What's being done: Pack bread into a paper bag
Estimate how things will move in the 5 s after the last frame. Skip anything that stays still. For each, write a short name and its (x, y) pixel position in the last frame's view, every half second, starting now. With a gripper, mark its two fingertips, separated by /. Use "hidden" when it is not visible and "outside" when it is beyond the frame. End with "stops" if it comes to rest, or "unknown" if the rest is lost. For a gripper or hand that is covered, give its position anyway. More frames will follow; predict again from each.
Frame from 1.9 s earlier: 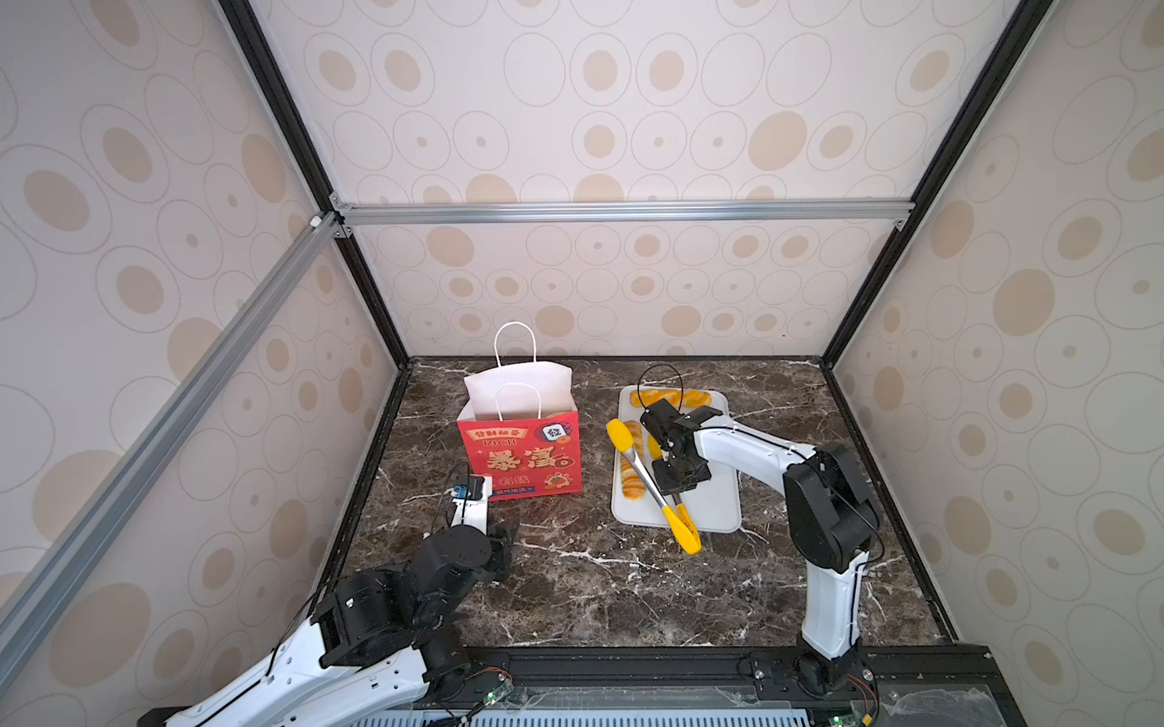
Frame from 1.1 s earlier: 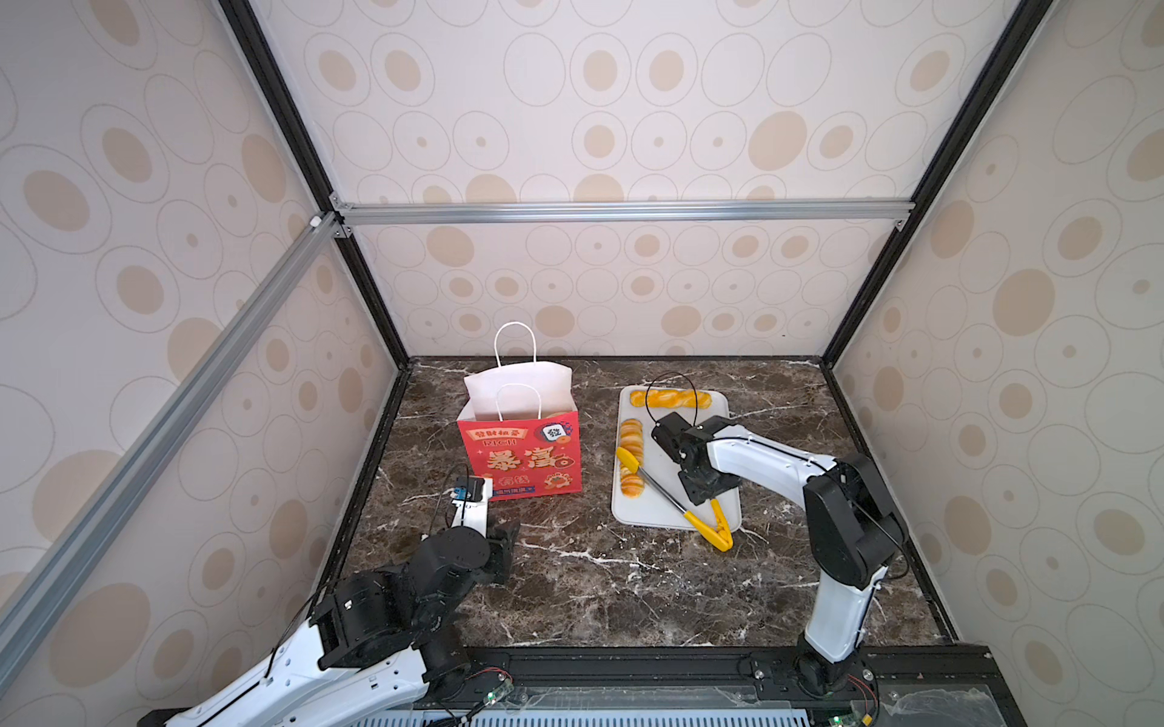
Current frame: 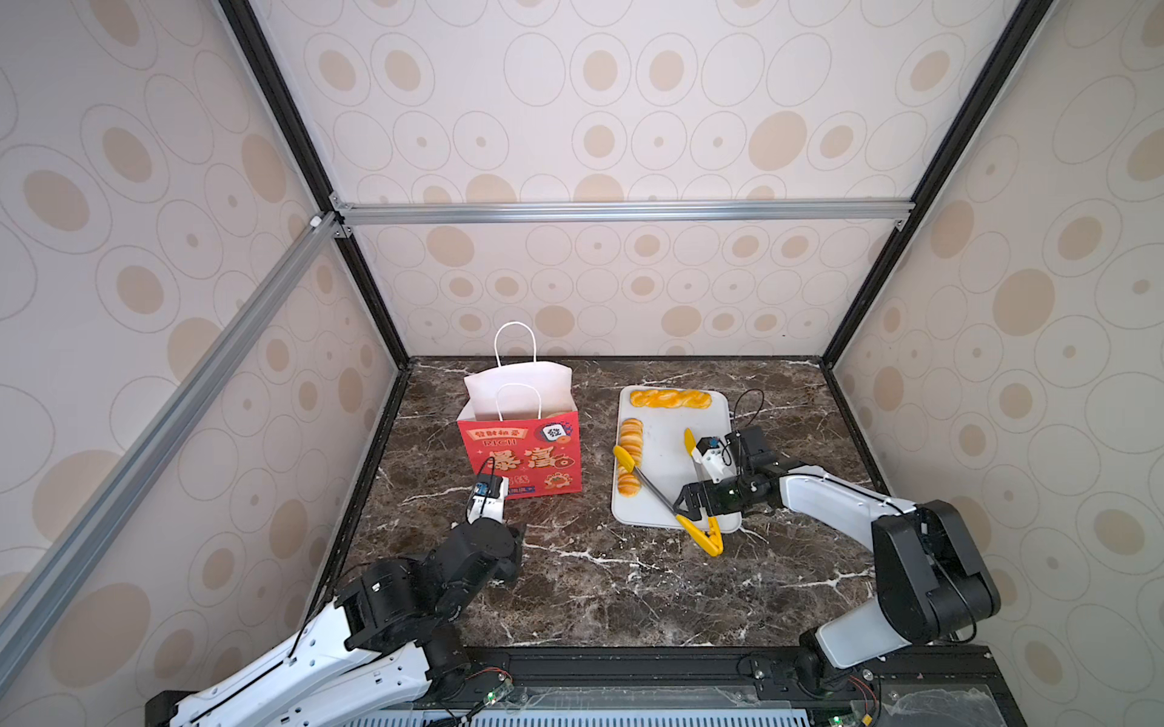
yellow tongs: (678, 493) (681, 493) (684, 493) (689, 491) (695, 483) (687, 473) (680, 465) (687, 463) (693, 462) (695, 461) (672, 479)
robot's left gripper: (503, 523)/(525, 526) (511, 523)/(533, 527) (509, 523)/(531, 527) (517, 524)/(539, 529) (521, 526)/(542, 531) (518, 524)/(539, 529) (514, 523)/(535, 527) (512, 525)/(533, 529) (514, 525)/(535, 530) (541, 532)/(561, 538) (577, 489)/(612, 501)
robot's right gripper: (675, 509)/(707, 503) (663, 510)/(695, 498) (661, 516)/(698, 497) (678, 510)/(716, 491) (692, 510)/(731, 501) (676, 495)/(710, 486) (672, 491)/(705, 477) (684, 495)/(696, 490) (701, 484)/(703, 484) (697, 483)/(701, 481) (687, 510)/(688, 508)

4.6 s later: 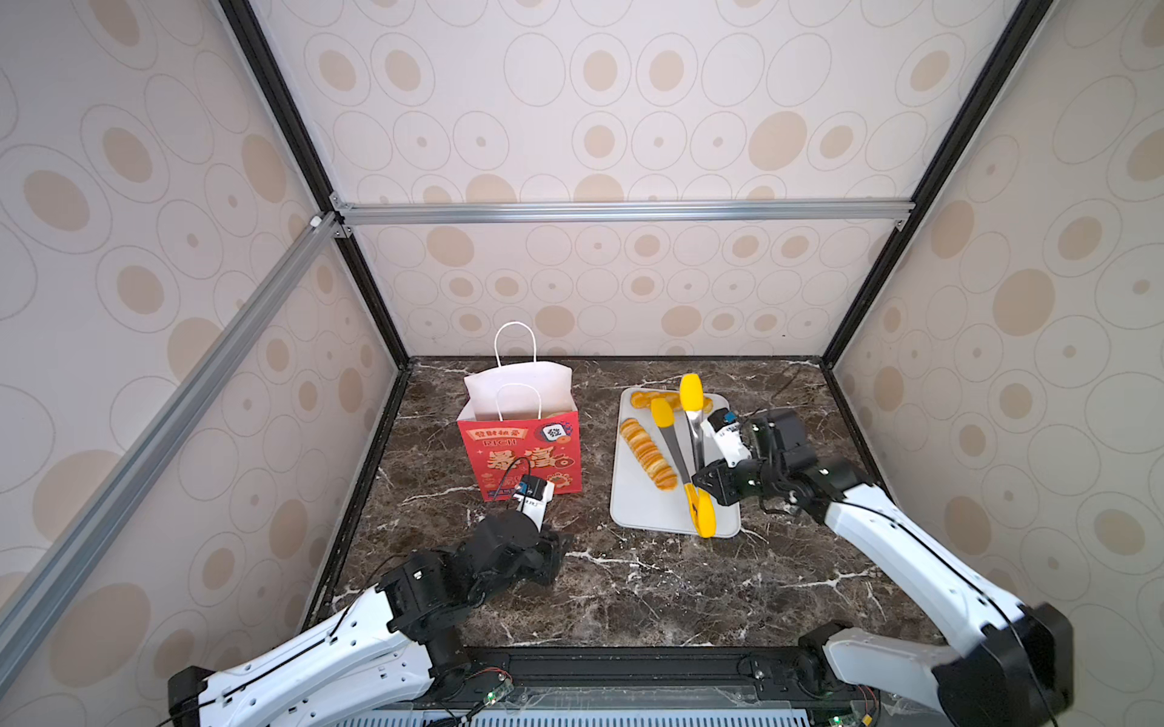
yellow tongs: (689, 456) (668, 487) (677, 513) (646, 518) (605, 533) (594, 548) (604, 554) stops
robot's left gripper: (554, 531)/(574, 537) (577, 476)/(620, 492) (595, 441)/(631, 451) (630, 434)/(633, 435) (578, 430)/(579, 432) (617, 488)/(616, 492) (642, 466)/(640, 469) (634, 466)/(634, 469) (627, 461)/(627, 464) (621, 467)/(621, 470) (615, 478)/(615, 481)
robot's right gripper: (695, 479)/(698, 478) (690, 516)/(691, 514) (701, 543)/(700, 539) (705, 553)/(705, 549) (710, 554)/(703, 516) (707, 609)/(679, 553) (650, 651)/(620, 590) (595, 685)/(575, 610) (575, 645)/(582, 575) (580, 637)/(589, 568) (583, 631)/(592, 567)

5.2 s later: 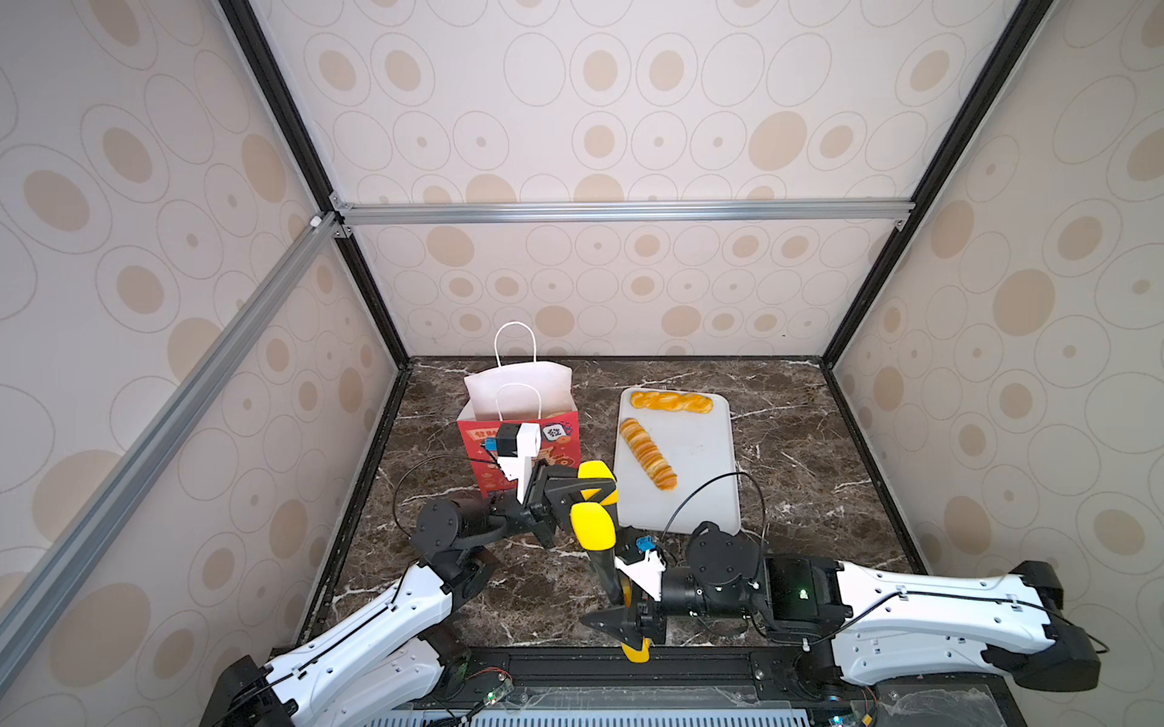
yellow tongs: (611, 558) (607, 565) (615, 554) (631, 533) (670, 519) (696, 514) (697, 514) (698, 498) (706, 478) (674, 413) (617, 438)
striped bread loaf: (648, 454) (648, 454) (648, 454) (648, 454) (648, 454) (648, 454) (648, 453) (651, 449) (655, 427) (600, 334) (524, 382)
robot's left gripper: (613, 480)/(612, 483) (598, 469)/(599, 497) (518, 445)/(553, 472) (420, 469)/(476, 473) (419, 501)/(474, 509) (431, 505)/(484, 516) stops
robot's right gripper: (583, 617)/(592, 570) (582, 610)/(588, 576) (593, 589)/(601, 562) (628, 544)/(644, 520) (679, 514)/(694, 500) (685, 536)/(709, 516) (691, 539)/(715, 523) (695, 520)/(710, 511) (701, 503)/(715, 494) (650, 427)/(664, 414) (615, 461)/(625, 445)

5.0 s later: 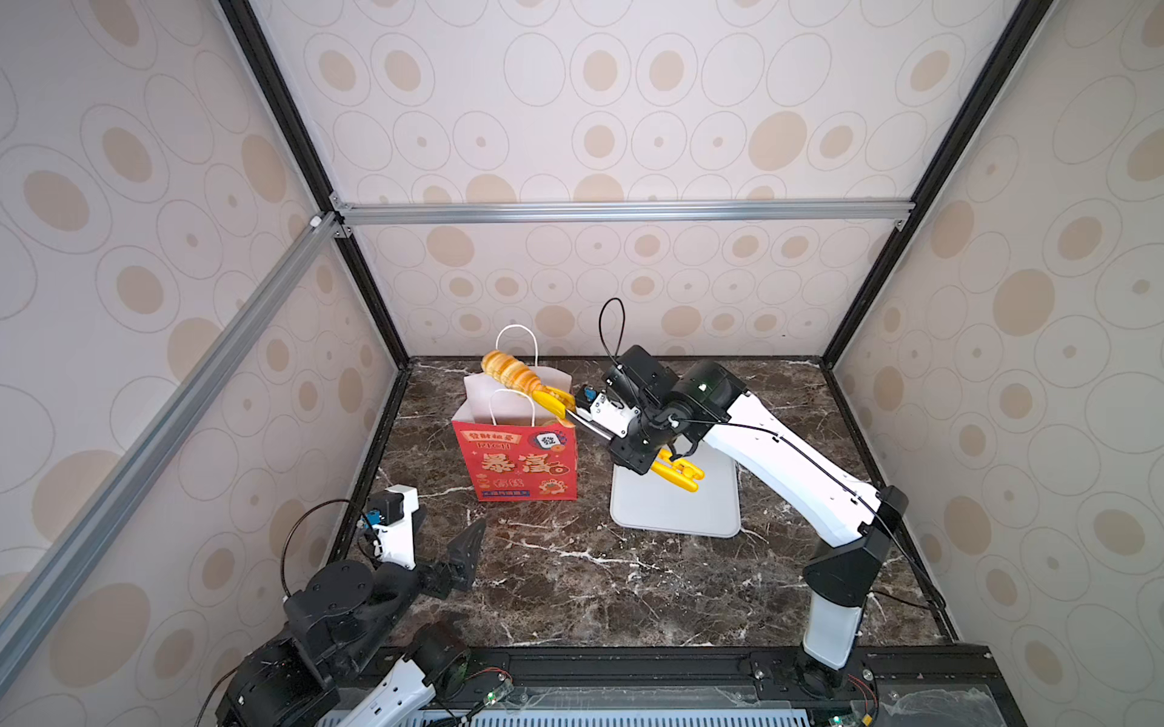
yellow tongs: (617, 438) (609, 425) (609, 422) (654, 417) (699, 413) (744, 409) (733, 419) (718, 446) (709, 493) (700, 493) (700, 489)
striped bread loaf: (524, 382) (520, 387) (526, 387) (527, 399) (528, 411) (529, 423) stops
twisted golden bread: hidden hidden hidden hidden hidden (671, 402) (668, 403) (652, 411) (648, 423) stops
robot's right gripper: (615, 461)/(625, 445) (604, 450)/(617, 430) (605, 448)/(620, 425) (611, 444)/(625, 421) (702, 432)/(723, 421) (731, 425)/(747, 422) (724, 433)/(737, 431) (709, 472)/(722, 467) (703, 512)/(719, 503) (690, 509)/(714, 496) (692, 508)/(715, 497)

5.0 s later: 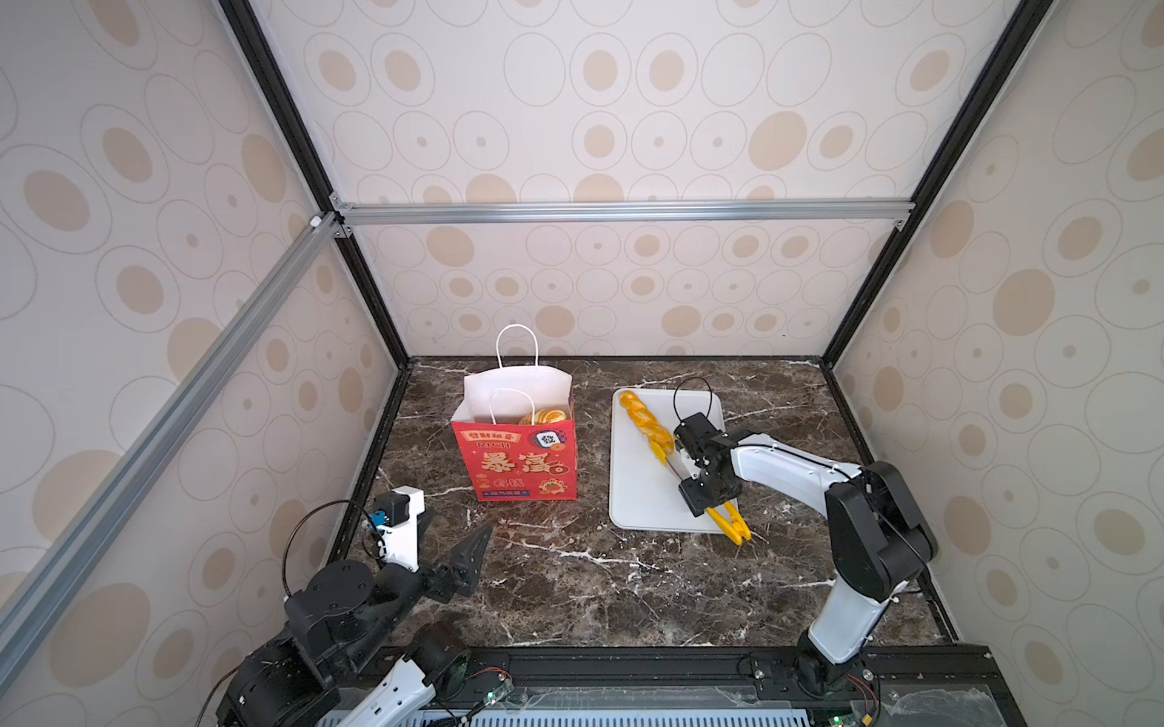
yellow tongs: (700, 489) (696, 480) (698, 464) (681, 421) (646, 442) (644, 439) (643, 437) (694, 446) (718, 477) (678, 465) (680, 469)
twisted golden bread: (648, 423) (643, 417) (632, 399) (565, 333) (533, 391) (529, 398) stops
robot's left gripper: (438, 513)/(489, 527) (437, 513)/(488, 527) (438, 513)/(489, 527) (438, 513)/(489, 527) (438, 513)/(489, 526) (437, 513)/(488, 526) (437, 513)/(488, 526) (435, 511)/(487, 523) (454, 474)/(509, 463) (359, 519)/(406, 482) (371, 531)/(408, 497)
robot's right gripper: (692, 508)/(715, 497) (690, 505)/(706, 497) (692, 476)/(708, 465) (665, 446)/(680, 429) (646, 461)/(658, 442) (615, 451)/(627, 430) (626, 453)/(640, 429) (686, 456)/(699, 441) (702, 495)/(718, 487) (661, 478)/(697, 466) (669, 458)/(707, 446)

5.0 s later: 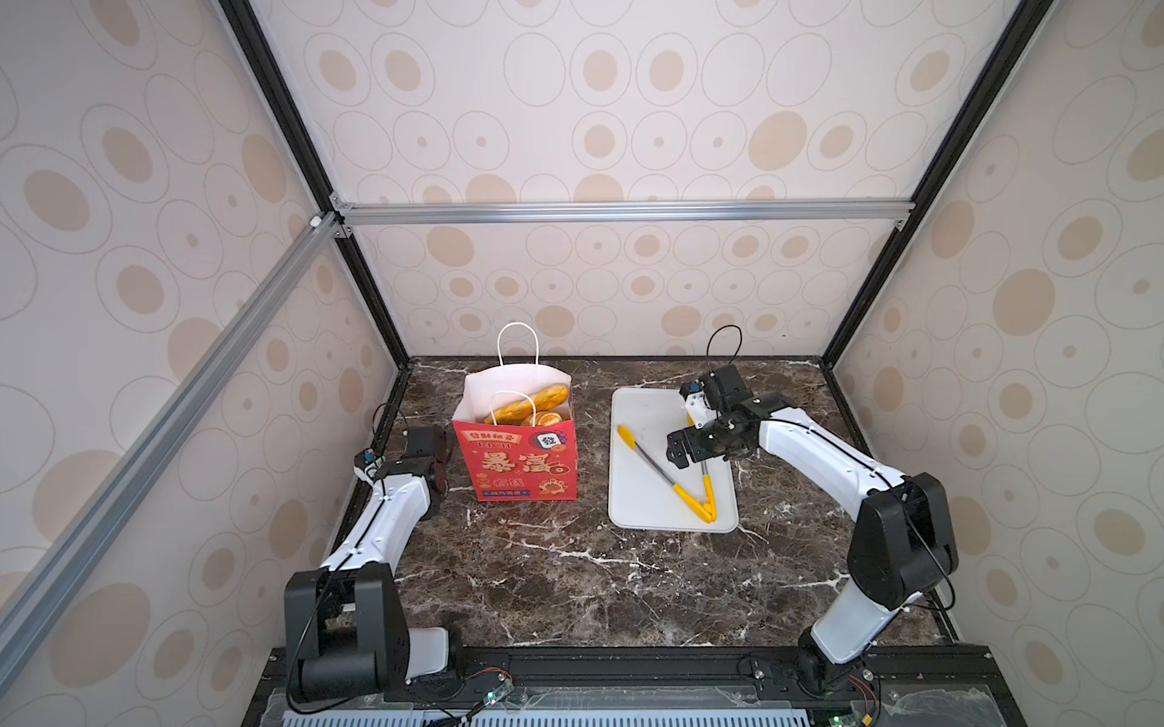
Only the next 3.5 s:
red paper bag: (518, 433) (518, 433) (525, 430) (551, 425) stops
striped bread loaf: (527, 427) (527, 427) (534, 423) (562, 413) stops
twisted golden bread: (527, 405) (527, 405) (533, 404) (555, 394) stops
robot's left gripper: (371, 531)/(408, 497) (375, 512)/(413, 480) (407, 468)/(446, 453) (426, 465)/(466, 455) (433, 458)/(476, 451) stops
robot's right gripper: (669, 458)/(707, 446) (710, 480)/(752, 472) (742, 485)/(789, 483) (782, 481)/(832, 491) (788, 480)/(834, 485) (768, 462)/(814, 461) stops

